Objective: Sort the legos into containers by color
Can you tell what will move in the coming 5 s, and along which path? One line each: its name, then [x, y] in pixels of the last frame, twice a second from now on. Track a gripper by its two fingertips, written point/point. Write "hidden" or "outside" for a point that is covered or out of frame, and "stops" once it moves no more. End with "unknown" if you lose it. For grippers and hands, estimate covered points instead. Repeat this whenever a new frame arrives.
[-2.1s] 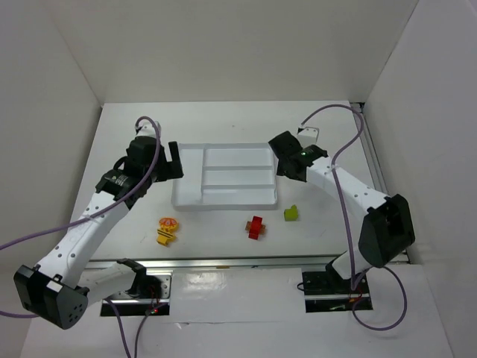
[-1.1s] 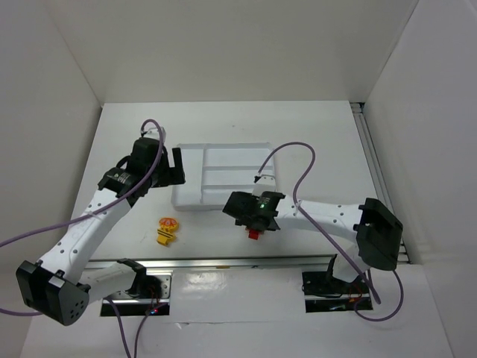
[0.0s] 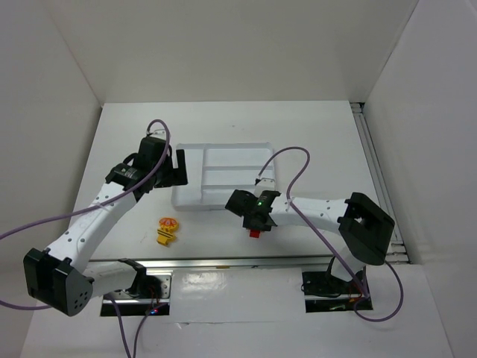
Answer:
red lego brick: [256, 226] [255, 224] [247, 178] [239, 183] [237, 182] [234, 184] [232, 184] [223, 172] [222, 154] stops
red lego brick: [256, 227] [256, 224] [257, 175] [251, 177] [250, 177] [246, 180] [247, 180] [259, 172] [276, 163] [283, 169] [282, 171]
brown lego plate: hidden hidden [248, 176] [243, 180] [242, 180] [239, 183] [240, 182] [252, 174] [268, 163] [276, 169] [274, 171]
robot's left gripper: [159, 179]/[185, 177] [162, 180]/[187, 178] [196, 171]/[213, 175] [222, 169]/[228, 175] [229, 179]/[229, 185] [237, 180]/[236, 187] [237, 182]/[237, 185] [221, 169]/[223, 170] [218, 155]/[225, 153] [216, 153]/[227, 151] [216, 153]/[236, 150]
robot's right gripper: [252, 223]/[263, 224] [252, 222]/[261, 223] [252, 173]/[260, 175] [247, 176]/[252, 176] [247, 177]/[249, 175] [243, 179]/[244, 178] [242, 180]/[244, 178] [254, 171]/[258, 172] [275, 164]/[282, 166] [280, 168]/[287, 170] [278, 169]/[286, 171]

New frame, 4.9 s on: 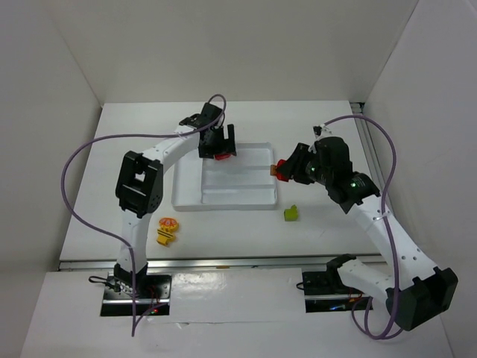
red lego brick: [282, 170] [280, 172] [279, 173] [277, 173] [277, 173] [279, 166] [262, 161] [257, 157] stops
brown lego plate: [275, 170] [273, 172] [271, 173] [270, 174] [267, 173] [245, 166] [195, 160] [182, 172] [186, 176] [192, 177] [192, 177]
robot's left gripper: [213, 157]/[234, 154] [237, 160]/[251, 161] [259, 174]/[268, 177] [265, 173]/[271, 174] [269, 174]/[269, 174] [236, 161]/[236, 161] [193, 159]/[193, 159] [182, 169]/[182, 169] [175, 173]/[193, 164] [191, 148]/[212, 144] [207, 161]/[227, 160]
robot's right gripper: [279, 168]/[287, 170] [277, 171]/[285, 173] [274, 171]/[282, 173] [273, 172]/[280, 174] [272, 172]/[279, 174] [276, 163]/[284, 165] [258, 158]/[266, 160] [247, 153]/[263, 155] [268, 164]/[290, 167] [281, 208]/[304, 212] [285, 213]/[297, 215]

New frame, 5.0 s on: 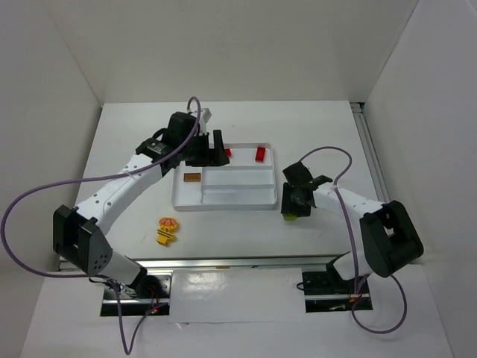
lime green lego brick: [291, 215] [280, 190] [276, 190] [274, 192] hidden hidden [237, 167] [239, 163] [239, 162] stops
lime green lego brick: [293, 210] [281, 192] [276, 197] [274, 199] [273, 200] [269, 197] [234, 173] [236, 169] [236, 168] [237, 165] [236, 163]
robot's left gripper: [207, 161]/[227, 160] [241, 178]/[254, 180] [260, 177]/[271, 180] [271, 186]/[280, 188] [278, 191]/[282, 191] [275, 189]/[278, 189] [231, 164]/[235, 161] [235, 160]/[237, 158] [235, 160]/[237, 158] [235, 155]/[237, 153] [235, 154]/[238, 153]
robot's right gripper: [285, 213]/[297, 215] [277, 185]/[288, 183] [273, 197]/[283, 192] [271, 198]/[281, 193] [272, 200]/[282, 195] [272, 195]/[294, 187] [259, 186]/[276, 184] [240, 176]/[244, 180] [241, 168]/[241, 174] [237, 167]/[238, 174] [237, 164]/[238, 170]

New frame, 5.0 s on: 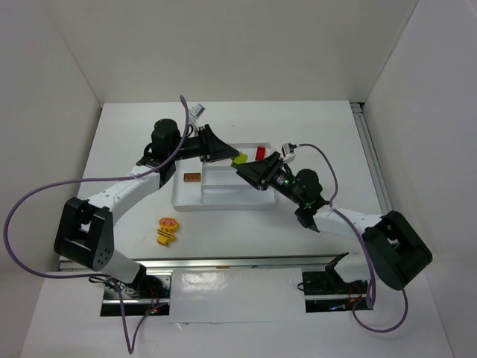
lime green lego brick: [241, 158] [241, 157] [241, 157] [241, 149] [232, 157] [224, 172] [222, 176] [222, 177] [222, 177] hidden [222, 177]
lime green lego brick: [236, 163] [236, 162] [236, 162] [233, 176] hidden hidden hidden [254, 175] [254, 175] hidden [254, 175]
robot's left gripper: [235, 154]/[238, 153] [236, 154]/[238, 152] [236, 153]/[238, 152] [236, 145]/[239, 143] [221, 155]/[228, 153] [219, 169]/[227, 168] [216, 174]/[232, 172] [196, 161]/[219, 158] [152, 227]/[174, 214] [140, 201]/[162, 183] [108, 163]/[129, 142]
robot's right gripper: [237, 164]/[238, 170] [236, 161]/[235, 165] [235, 162]/[234, 166] [230, 176]/[231, 179] [263, 172]/[271, 176] [265, 179]/[274, 181] [254, 176]/[263, 177] [246, 168]/[263, 170] [257, 164]/[274, 166] [205, 210]/[219, 198] [177, 221]/[189, 206]

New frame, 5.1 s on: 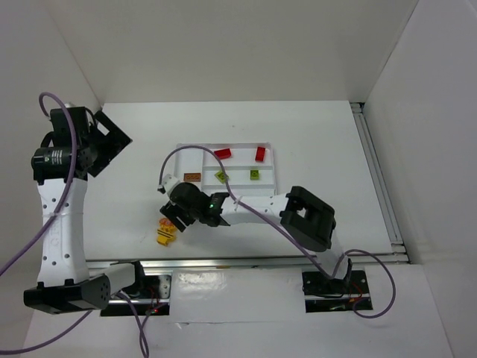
rounded yellow lego with orange print: [168, 224] [168, 224] hidden hidden hidden [230, 195] stops
yellow lego with black stripes: [166, 235] [166, 235] [166, 235] [166, 235] [166, 235] [166, 235] [166, 235] [166, 235] [168, 234] [172, 229] [180, 213]
small yellow lego brick: [162, 240] [162, 240] [162, 240] [162, 240] [162, 240] [162, 240] [162, 240] [162, 240] [163, 239] [166, 232] [173, 215]
robot's left gripper: [108, 161]/[129, 140] [109, 160]/[131, 140] [112, 162]/[133, 143] [112, 163]/[133, 144] [122, 183]/[143, 166] [125, 186]/[146, 170] [152, 227]/[173, 211] [153, 244]/[172, 224] [158, 244]/[175, 227] [161, 234]/[175, 222] [168, 209]/[179, 201]
robot's right gripper: [175, 222]/[187, 207] [166, 228]/[177, 212] [166, 226]/[173, 215] [165, 215]/[174, 203] [213, 183]/[226, 178] [219, 194]/[235, 186] [220, 185]/[242, 177] [231, 188]/[253, 181] [234, 188]/[253, 181] [236, 187]/[256, 181] [238, 188]/[258, 181]

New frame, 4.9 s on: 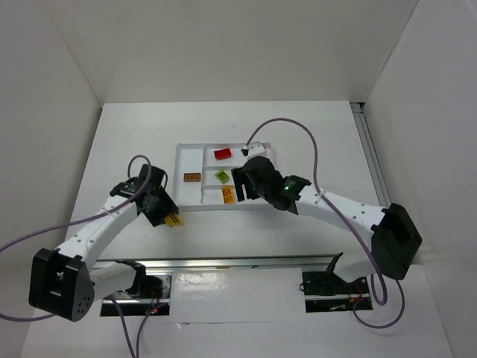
yellow lego with black stripes: [175, 219] [207, 181] [208, 177] [207, 174] [212, 172] [238, 161] [237, 163] [235, 166] [237, 166] [252, 157] [253, 172]
small yellow lego brick: [169, 221] [201, 181] [202, 176] [201, 175] [206, 175] [232, 166] [231, 169] [229, 170] [227, 172] [221, 175] [219, 183]
robot's left gripper: [165, 221]/[176, 212] [199, 176]/[211, 172] [202, 171]/[215, 167] [202, 171]/[214, 167] [185, 166]/[208, 160] [209, 173]/[220, 173] [225, 169]/[228, 175] [230, 171]/[232, 175] [232, 171]/[233, 173] [220, 169]/[222, 170] [211, 183]/[218, 182]
robot's right gripper: [238, 189]/[257, 182] [218, 180]/[233, 174] [208, 183]/[221, 178] [207, 176]/[212, 175] [214, 175]/[219, 175] [240, 165]/[242, 165] [239, 166]/[240, 166] [237, 169]/[238, 169] [236, 170]/[237, 170] [254, 159]/[257, 159] [254, 182]/[262, 182]

